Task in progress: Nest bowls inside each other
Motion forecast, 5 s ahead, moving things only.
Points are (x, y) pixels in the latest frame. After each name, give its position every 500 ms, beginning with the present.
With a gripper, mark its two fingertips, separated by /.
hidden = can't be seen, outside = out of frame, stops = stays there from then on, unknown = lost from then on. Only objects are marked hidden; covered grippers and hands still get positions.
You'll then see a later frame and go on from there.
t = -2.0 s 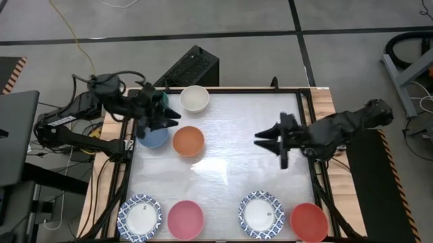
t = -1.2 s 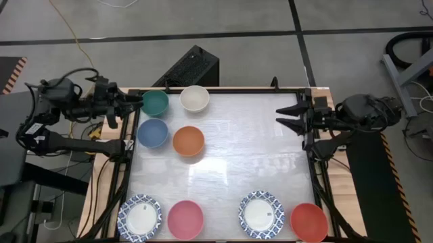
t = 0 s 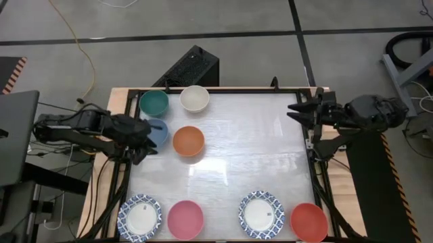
blue patterned paper bowl: (139, 218) (139, 218) (139, 218) (139, 218) (139, 218) (139, 218) (140, 218) (140, 218) (141, 219) (145, 216) (149, 214)
robot's left gripper: (157, 148)/(158, 153) (157, 164)/(157, 170) (153, 177)/(150, 185) (149, 185)/(144, 196) (152, 191)/(147, 203) (151, 193)/(147, 204) (150, 194)/(146, 205) (146, 196)/(143, 203) (145, 200)/(144, 200) (147, 198)/(147, 198) (153, 194)/(153, 194)

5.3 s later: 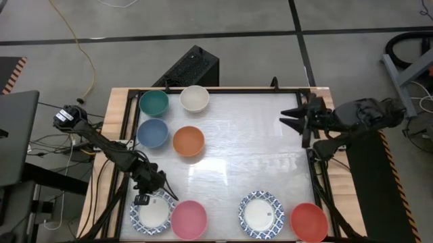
blue patterned paper bowl: (152, 212) (154, 208) (160, 198) (171, 181) (184, 159) (189, 135) (194, 140) (204, 155) (216, 154) (227, 154) (230, 153)
robot's left gripper: (152, 194)/(152, 194) (152, 193)/(152, 193) (153, 182)/(153, 182) (159, 167)/(159, 167) (171, 154)/(171, 154) (176, 136)/(176, 136) (181, 136)/(181, 136) (191, 153)/(191, 153) (199, 145)/(199, 145) (212, 147)/(212, 147) (213, 144)/(213, 144)
robot's right gripper: (276, 120)/(277, 114) (273, 122)/(275, 115) (273, 120)/(275, 113) (272, 121)/(274, 114) (267, 123)/(270, 116) (261, 121)/(265, 116) (263, 112)/(267, 108) (264, 113)/(268, 109) (268, 118)/(273, 114) (266, 122)/(271, 119) (253, 135)/(260, 128)

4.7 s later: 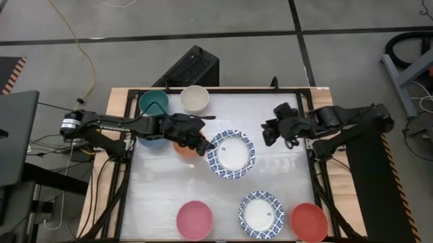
blue patterned paper bowl: (231, 154) (229, 152) (228, 150) (229, 150) (231, 151) (234, 150) (245, 141) (260, 132) (283, 128) (282, 140) (274, 170)
robot's left gripper: (215, 146)/(215, 146) (211, 144)/(211, 144) (212, 142)/(212, 142) (212, 142)/(212, 142) (214, 140)/(214, 141) (214, 140)/(217, 145) (216, 136)/(218, 141) (212, 126)/(212, 133) (181, 107)/(182, 115) (165, 105)/(167, 112) (165, 106)/(167, 114)
robot's right gripper: (260, 126)/(265, 123) (248, 139)/(256, 132) (241, 144)/(249, 135) (242, 143)/(246, 139) (245, 142)/(245, 142) (247, 141)/(247, 141) (258, 131)/(258, 131) (275, 126)/(276, 126) (293, 122)/(293, 122) (289, 134)/(289, 134) (275, 157)/(275, 157)

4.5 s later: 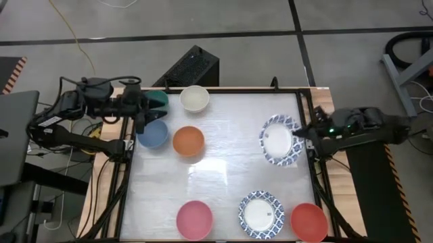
blue patterned paper bowl: (282, 140) (274, 170) (267, 200) (265, 210) (267, 214) (267, 213) (268, 214) (266, 215) stops
robot's right gripper: (289, 134)/(289, 134) (275, 157)/(275, 157) (274, 186)/(274, 186) (273, 199)/(273, 198) (273, 201)/(273, 201) (273, 200)/(273, 199) (273, 200)/(274, 198) (272, 203)/(273, 198) (273, 202)/(275, 196) (276, 200)/(278, 194) (273, 200)/(273, 195)

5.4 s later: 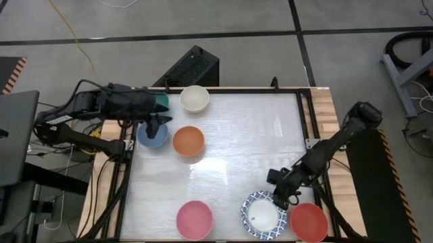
red bowl: (309, 223) (309, 223) (309, 223) (309, 223) (309, 223) (309, 223) (309, 222) (307, 220) (305, 224) (295, 221) (277, 213)
robot's left gripper: (169, 110)/(173, 118) (176, 112)/(179, 121) (177, 115)/(180, 124) (177, 115)/(180, 123) (177, 114)/(180, 123) (178, 118)/(181, 126) (178, 118)/(181, 126) (178, 118)/(181, 126) (178, 118)/(181, 126) (177, 118)/(180, 127) (174, 120)/(177, 129)
robot's right gripper: (273, 201)/(274, 196) (273, 200)/(274, 196) (294, 200)/(295, 195) (300, 201)/(300, 196) (299, 203)/(297, 193) (303, 208)/(300, 197) (303, 210)/(301, 201) (304, 206)/(304, 205) (305, 209)/(305, 209) (296, 208)/(296, 208) (277, 201)/(277, 201)

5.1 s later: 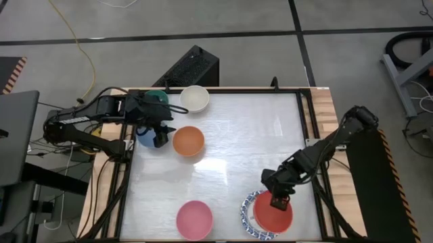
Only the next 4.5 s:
red bowl: (273, 211) (267, 215) (267, 218) (265, 215) stops
robot's right gripper: (275, 199)/(275, 199) (268, 199)/(268, 199) (268, 203)/(268, 203) (265, 198)/(265, 198) (265, 199)/(265, 199) (265, 199)/(265, 199) (265, 201)/(265, 201) (264, 202)/(264, 199) (262, 204)/(262, 199) (265, 204)/(265, 194)

